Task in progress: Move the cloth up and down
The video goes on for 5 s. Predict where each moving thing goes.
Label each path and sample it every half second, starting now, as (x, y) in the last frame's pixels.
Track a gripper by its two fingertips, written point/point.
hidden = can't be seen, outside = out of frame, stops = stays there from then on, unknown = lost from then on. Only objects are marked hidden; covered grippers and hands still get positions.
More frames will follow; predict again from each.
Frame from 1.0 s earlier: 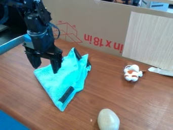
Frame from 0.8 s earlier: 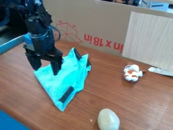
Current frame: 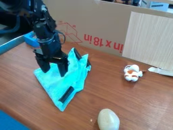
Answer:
turquoise cloth with black strips: (64, 78) (64, 78) (63, 75) (69, 67) (76, 61) (80, 59) (76, 65) (67, 73) (59, 81) (51, 88) (49, 89)
black robot gripper: (45, 72)/(62, 77) (51, 75)/(67, 79) (52, 76)/(67, 79) (57, 68)/(72, 70) (66, 63)/(81, 64) (71, 60)/(86, 61) (67, 67)/(81, 68) (57, 74)/(70, 78) (48, 80)/(60, 87) (39, 87)/(50, 95) (38, 88)/(49, 97)

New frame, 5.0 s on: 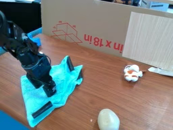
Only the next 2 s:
turquoise cloth with black strips: (49, 89) (56, 80) (65, 69) (71, 65) (72, 67)
black robot gripper: (38, 88)/(49, 97) (45, 80)/(60, 85) (55, 71)/(69, 73) (61, 67)/(76, 68) (60, 66)/(76, 68)

